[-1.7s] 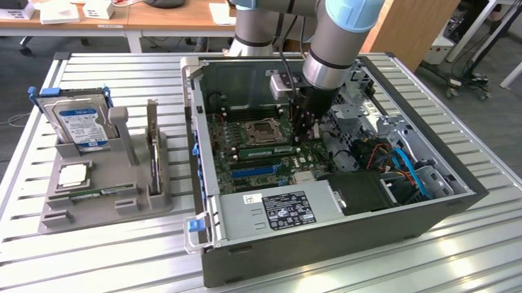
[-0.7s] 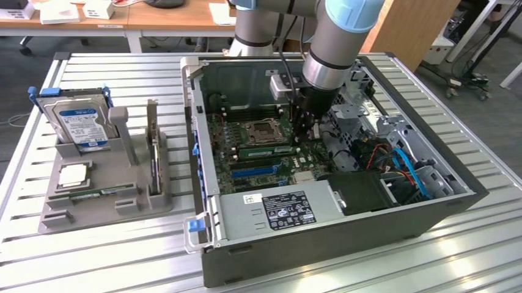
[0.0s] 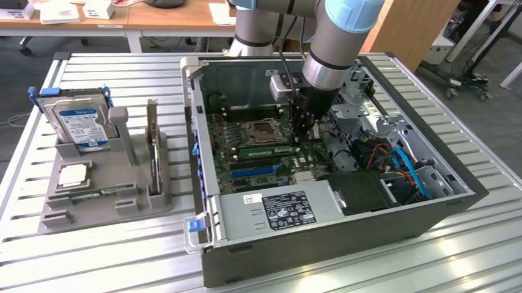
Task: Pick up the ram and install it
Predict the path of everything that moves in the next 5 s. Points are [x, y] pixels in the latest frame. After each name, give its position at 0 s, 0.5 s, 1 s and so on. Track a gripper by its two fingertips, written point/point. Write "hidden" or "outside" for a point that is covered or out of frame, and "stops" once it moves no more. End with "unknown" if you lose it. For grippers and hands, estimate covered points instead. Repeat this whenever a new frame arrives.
gripper: [294, 145]/[294, 145] [294, 145]/[294, 145] [294, 145]/[294, 145] [294, 143]/[294, 143] [295, 140]/[295, 140] [296, 139]/[296, 139] [296, 139]/[296, 139] [291, 139]/[291, 139] [284, 140]/[284, 140] [276, 141]/[276, 141] [268, 142]/[268, 142]

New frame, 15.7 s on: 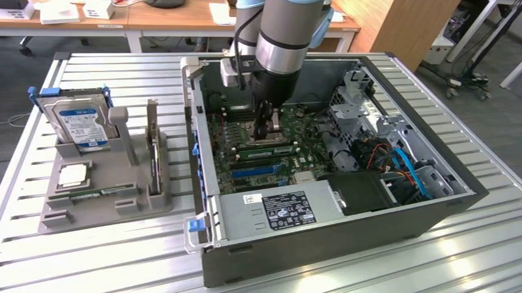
gripper: [259, 138]/[259, 138] [259, 136]/[259, 136] [259, 136]/[259, 136] [262, 135]/[262, 135] [266, 135]/[266, 135] [271, 134]/[271, 134] [275, 134]/[275, 134] stops

